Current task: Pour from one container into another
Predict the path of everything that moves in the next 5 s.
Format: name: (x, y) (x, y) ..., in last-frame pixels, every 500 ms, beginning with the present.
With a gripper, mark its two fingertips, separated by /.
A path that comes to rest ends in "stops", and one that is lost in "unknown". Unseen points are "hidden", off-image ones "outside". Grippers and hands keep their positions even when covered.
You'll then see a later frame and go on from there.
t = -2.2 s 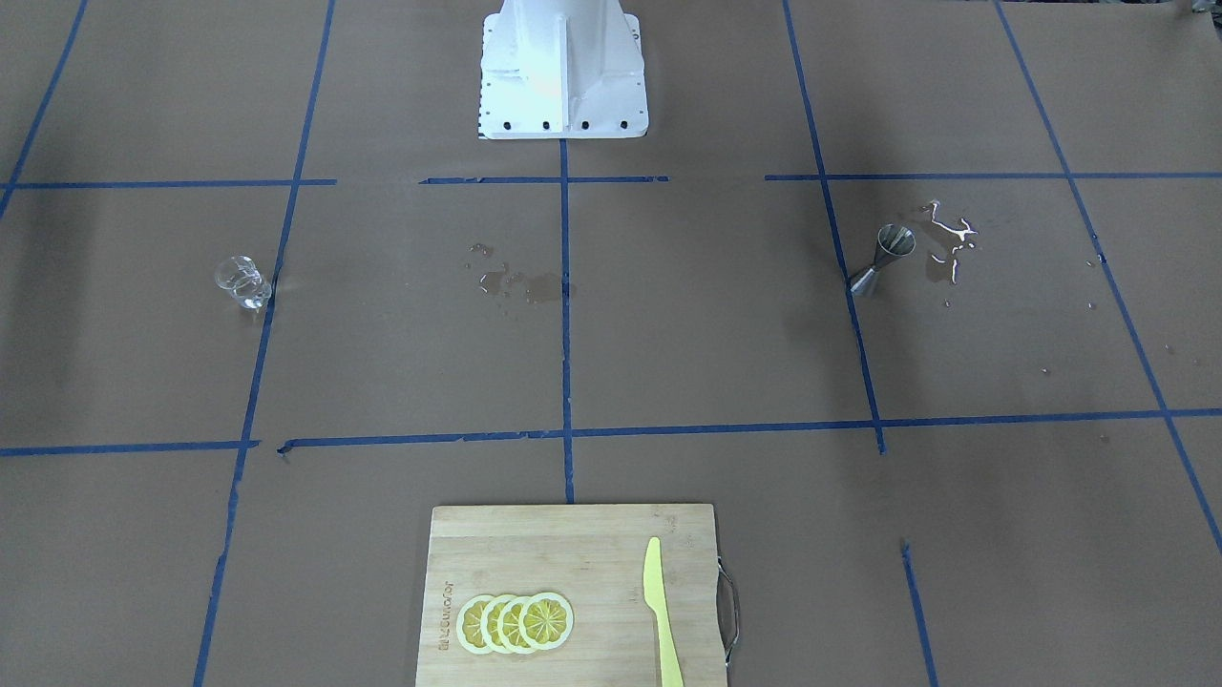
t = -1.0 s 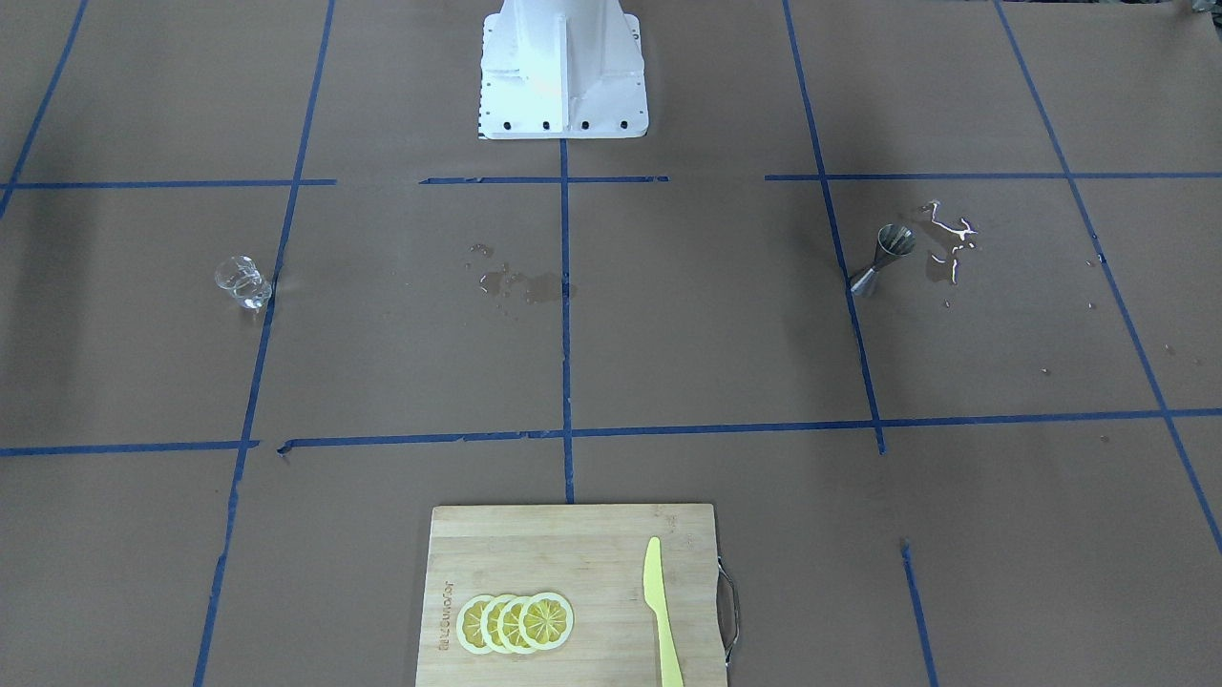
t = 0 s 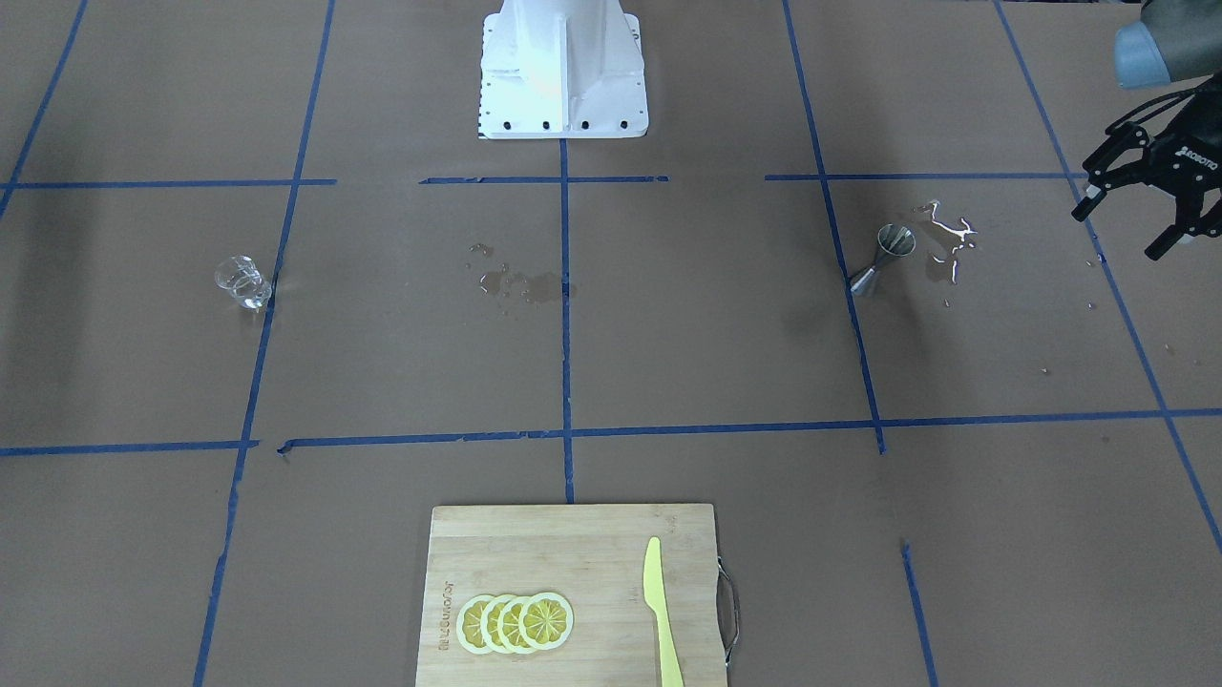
robot's left gripper: (1147, 256)/(1079, 220) (1079, 243)/(1017, 209) (1035, 246)/(977, 218) (993, 238)/(933, 216) (944, 212)/(881, 189) (931, 212)/(868, 194) (910, 229)/(849, 212) (887, 238)/(828, 222) (897, 247)/(837, 232) (918, 261)/(856, 248) (913, 271)/(852, 259)

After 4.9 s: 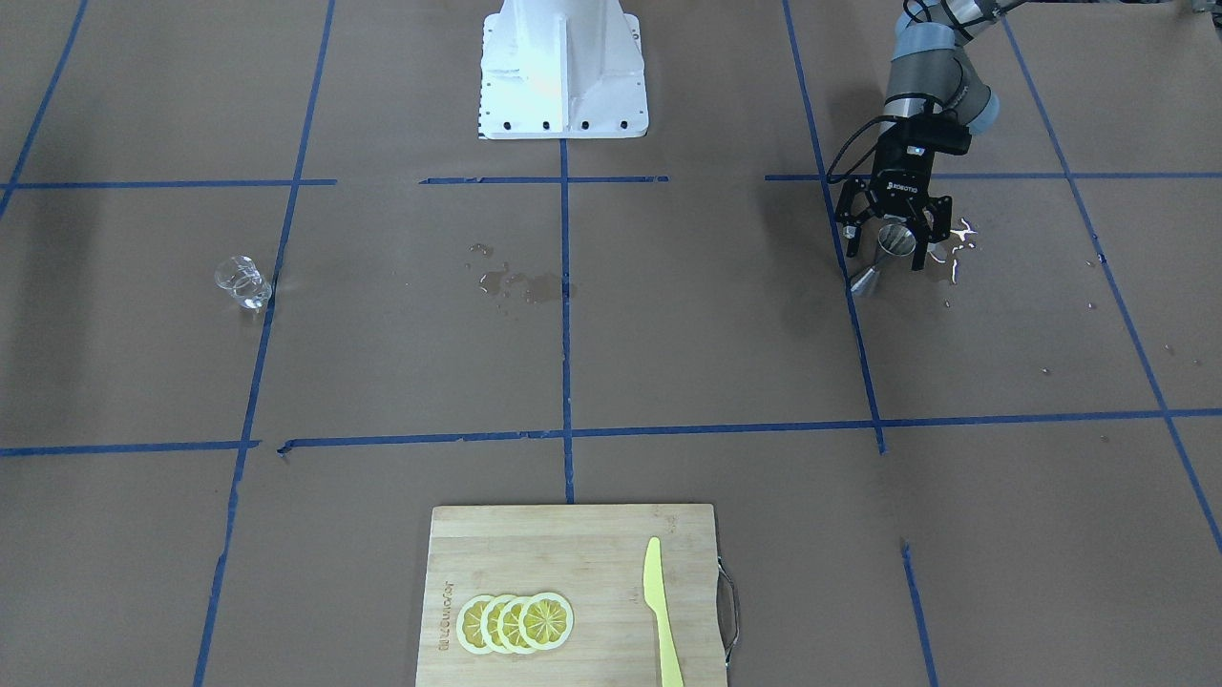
steel double-cone jigger: (884, 258) (884, 258) (884, 258) (885, 255) (887, 247) (889, 240) (873, 230) (840, 217) (807, 204) (773, 198) (737, 197)
robot's left gripper: (914, 270)/(853, 258) (907, 273)/(846, 261) (909, 281)/(854, 270) (905, 285)/(858, 276) (878, 283)/(864, 279) (881, 278)/(867, 273) (884, 252)/(869, 246) (868, 235)/(852, 228) (802, 230)/(786, 222) (763, 225)/(748, 217) (726, 228)/(712, 219)
robot's right gripper: outside outside outside outside outside outside outside outside outside (16, 210)/outside (154, 240)/(77, 261)

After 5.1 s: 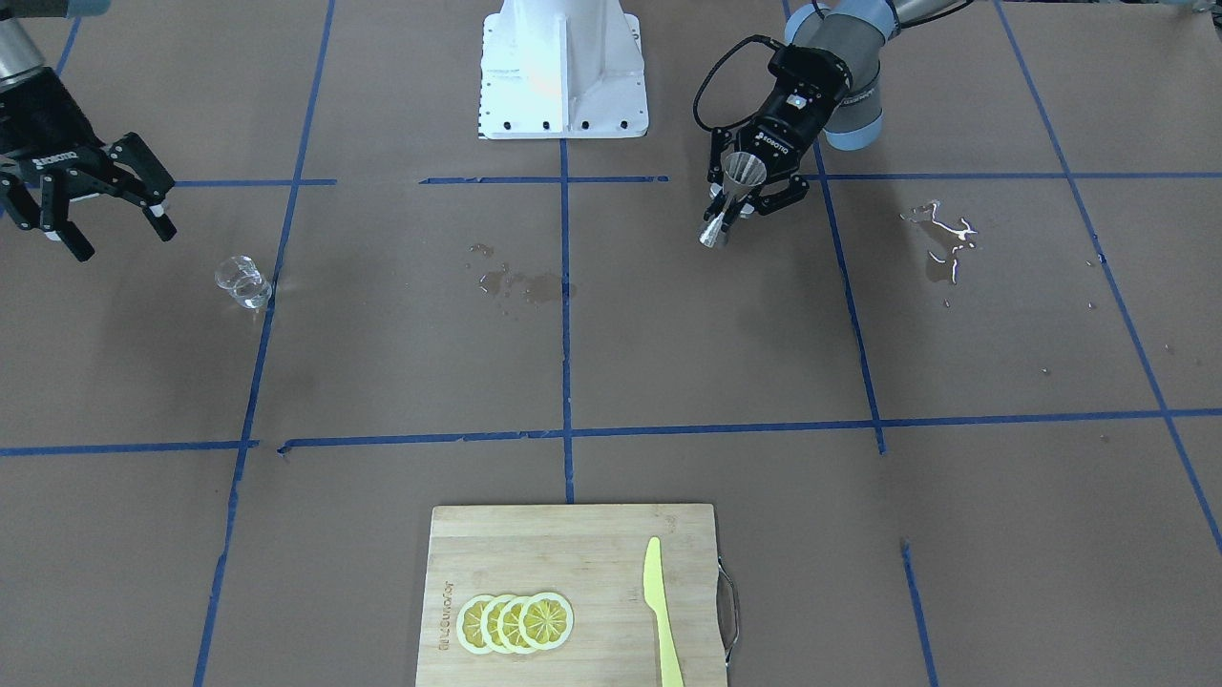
steel double-cone jigger: (733, 197) (716, 203) (702, 208) stops
robot's left gripper: (724, 229)/(710, 220) (708, 242)/(694, 234) (694, 241)/(680, 233) stops
robot's right gripper: (168, 241)/(91, 260) (249, 238)/(171, 248) (279, 221)/(205, 224) (285, 244)/(215, 243) (286, 257)/(218, 257) (280, 265)/(213, 263) (294, 275)/(228, 272) (298, 285)/(232, 281) (288, 293)/(222, 288) (284, 297)/(222, 292) (272, 303)/(232, 300)

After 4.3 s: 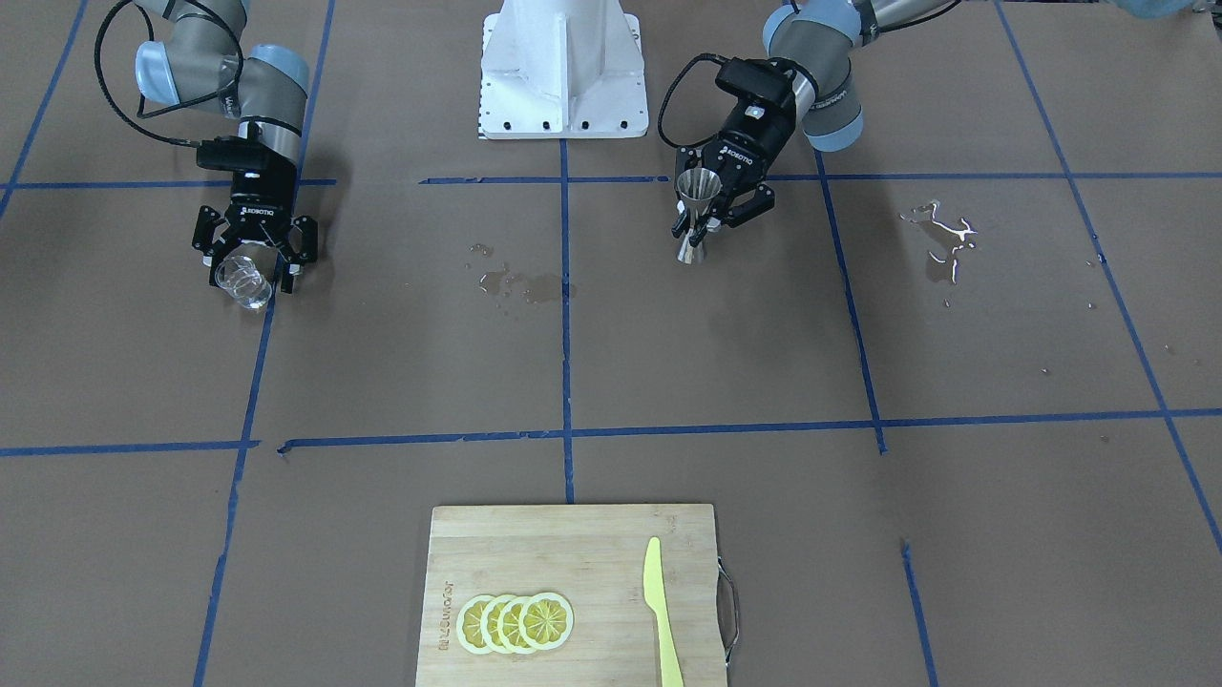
steel double-cone jigger: (695, 210) (695, 210) (695, 210) (692, 211) (661, 219) (631, 227) (602, 233) (579, 235) (556, 236) (530, 234) (516, 232)
small clear glass cup: (242, 284) (247, 282) (252, 280) (261, 276) (305, 249) (349, 222) (388, 197) (407, 182) (426, 167) (448, 162) (460, 163)
robot's left gripper: (691, 245)/(677, 237) (691, 245)/(678, 237) (692, 245)/(678, 237) (691, 244)/(677, 236) (675, 251)/(662, 244) (630, 256)/(618, 249) (599, 267)/(587, 259) (575, 269)/(563, 261) (550, 270)/(538, 262) (520, 268)/(509, 259) (511, 266)/(500, 257)
robot's right gripper: (285, 296)/(221, 291) (279, 300)/(227, 296) (266, 309)/(229, 305) (285, 300)/(245, 297) (334, 265)/(291, 265) (381, 245)/(338, 247) (414, 221)/(371, 225) (422, 208)/(378, 212) (454, 191)/(409, 196) (484, 183)/(440, 187) (488, 188)/(443, 190)

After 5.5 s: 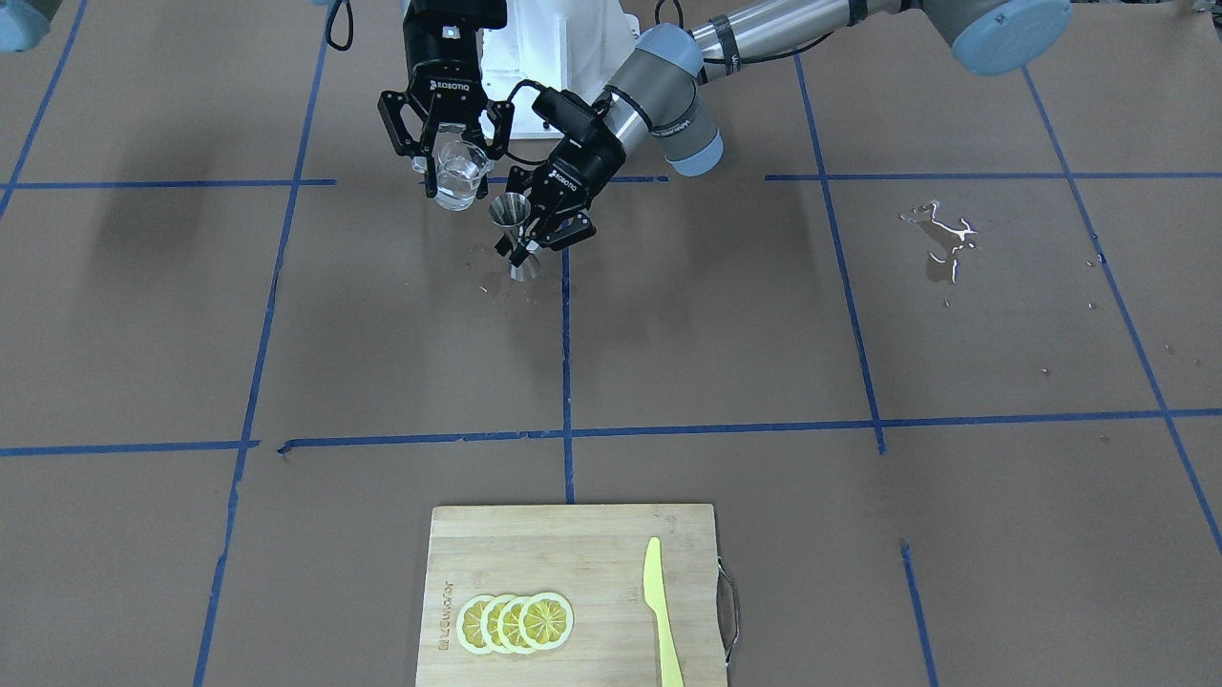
robot's right gripper: (481, 195)/(438, 195) (478, 198)/(434, 196) (475, 200)/(433, 197) (473, 200)/(433, 195) (473, 201)/(434, 194) (471, 202)/(434, 194) (466, 202)/(432, 192) (465, 200)/(432, 189) (464, 200)/(433, 187) (459, 199)/(430, 184) (454, 199)/(428, 183)

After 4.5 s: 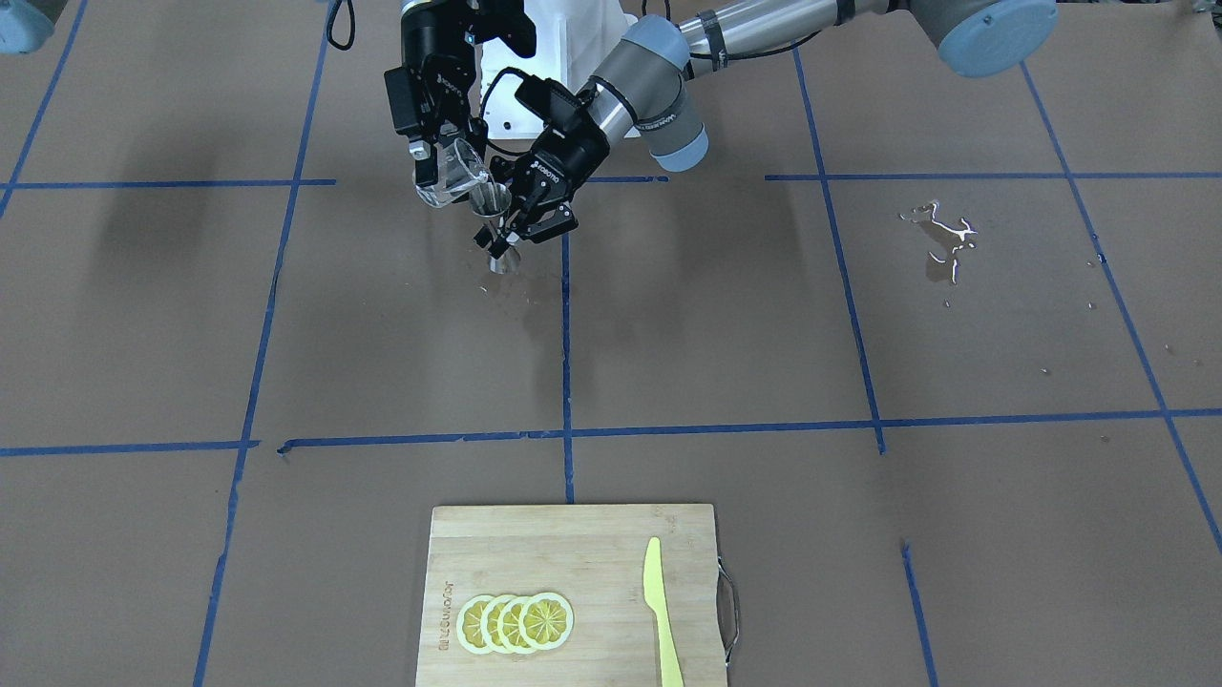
steel double-cone jigger: (496, 223) (496, 223) (495, 222) (495, 221) (495, 221) (495, 221) (498, 222) (588, 221) (726, 218) (863, 215) (922, 218)
small clear glass cup: (454, 174) (450, 173) (446, 172) (444, 171) (446, 169) (448, 167) (447, 167) (402, 189) (334, 223) (267, 257) (254, 268)
robot's left gripper: (490, 257)/(479, 248) (490, 257)/(478, 248) (490, 257)/(478, 248) (488, 256)/(477, 247) (489, 257)/(478, 247) (488, 256)/(477, 246) (491, 256)/(480, 247) (544, 261)/(532, 252) (665, 267)/(651, 258) (840, 246)/(826, 239) (943, 253)/(928, 247)
robot's right gripper: (459, 199)/(431, 184) (455, 199)/(428, 183) (448, 199)/(424, 182) (447, 197)/(424, 179) (449, 195)/(426, 177) (454, 194)/(424, 178) (463, 194)/(423, 183) (439, 213)/(392, 210) (341, 248)/(296, 249) (280, 285)/(235, 285) (276, 294)/(233, 294)

